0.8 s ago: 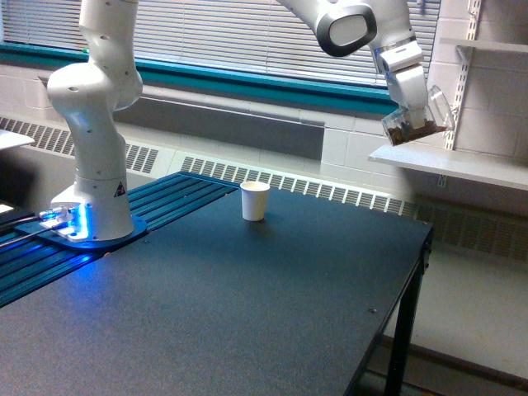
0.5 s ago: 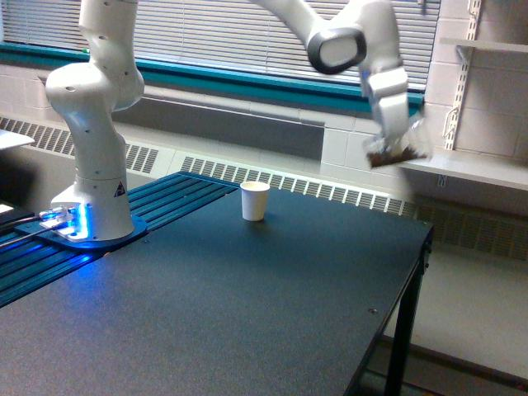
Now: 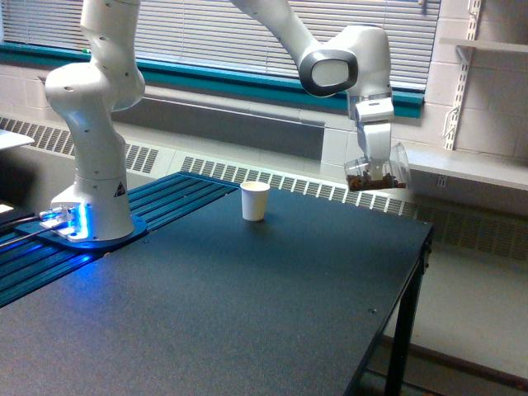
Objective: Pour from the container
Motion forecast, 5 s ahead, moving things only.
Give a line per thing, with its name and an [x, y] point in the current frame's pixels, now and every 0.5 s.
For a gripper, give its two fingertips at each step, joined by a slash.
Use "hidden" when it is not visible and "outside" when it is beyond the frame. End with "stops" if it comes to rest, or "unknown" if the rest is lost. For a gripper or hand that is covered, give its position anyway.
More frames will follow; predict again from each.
clear plastic cup: [378, 170] [361, 165] [340, 158] [317, 152] [294, 148] [277, 147] [259, 150] [244, 156] [230, 163] stops
pile of brown nuts: [373, 182] [356, 177] [335, 170] [312, 164] [290, 159] [272, 158] [255, 159] [240, 165] [226, 172] [226, 173] [229, 176]
single brown nut: [400, 185] [382, 180] [360, 172] [336, 167] [313, 162] [295, 162] [276, 164] [261, 170] [246, 178] [246, 179] [251, 196]
gripper: [374, 176]/[373, 175] [357, 171]/[356, 170] [336, 163]/[335, 162] [317, 155]/[317, 154] [292, 152]/[292, 152] [275, 152]/[275, 152] [257, 154]/[256, 154] [242, 158]/[242, 158] [226, 166]/[226, 166] stops

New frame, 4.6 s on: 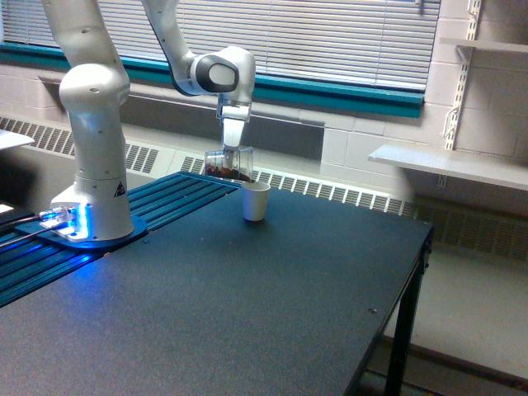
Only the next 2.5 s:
pile of brown nuts: [227, 173] [229, 177] [231, 180] [239, 184] [246, 186] hidden
single brown nut: [247, 179] [251, 200] [256, 221] [253, 235] [248, 240] [248, 240]

